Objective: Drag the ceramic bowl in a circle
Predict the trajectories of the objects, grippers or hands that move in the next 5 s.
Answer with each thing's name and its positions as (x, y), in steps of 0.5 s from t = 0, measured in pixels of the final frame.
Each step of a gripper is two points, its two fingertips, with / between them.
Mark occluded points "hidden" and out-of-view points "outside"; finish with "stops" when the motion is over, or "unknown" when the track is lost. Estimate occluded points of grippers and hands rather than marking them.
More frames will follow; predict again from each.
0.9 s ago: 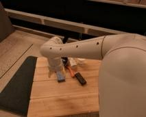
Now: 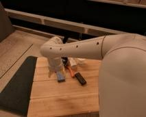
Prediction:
robot's right gripper: (51, 77)/(65, 76) (51, 77)/(65, 76) (51, 77)/(65, 76) (53, 70)/(67, 67) (50, 55)/(63, 50) (52, 54)/(65, 50) (61, 53)/(73, 53) (61, 63)/(72, 62) (60, 63)/(71, 62) (57, 63)/(68, 62) (60, 64)/(70, 64)

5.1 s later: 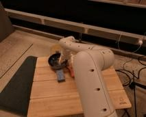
black ceramic bowl: (58, 61) (56, 61) (51, 64) (53, 64) (56, 63) (54, 62) (45, 66) (53, 65) (59, 61) (61, 61) (58, 60)
blue-grey rectangular block: (60, 76) (60, 76) (61, 76) (62, 77) (63, 78) stops
robot's right gripper: (60, 65)/(70, 64) (63, 65)/(65, 65) (60, 62)/(61, 62) (63, 65)/(64, 65) (69, 62)/(69, 62) (61, 60)/(62, 60) (54, 63)/(55, 63) (63, 62)/(64, 62) (69, 59)/(70, 58) (70, 59)/(70, 59) (67, 57)/(68, 57)

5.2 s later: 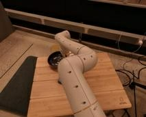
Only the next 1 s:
black ceramic bowl: (57, 60) (59, 60) (61, 61)
robot's right gripper: (65, 59)/(66, 58) (67, 61)/(69, 60) (66, 61)/(75, 60)

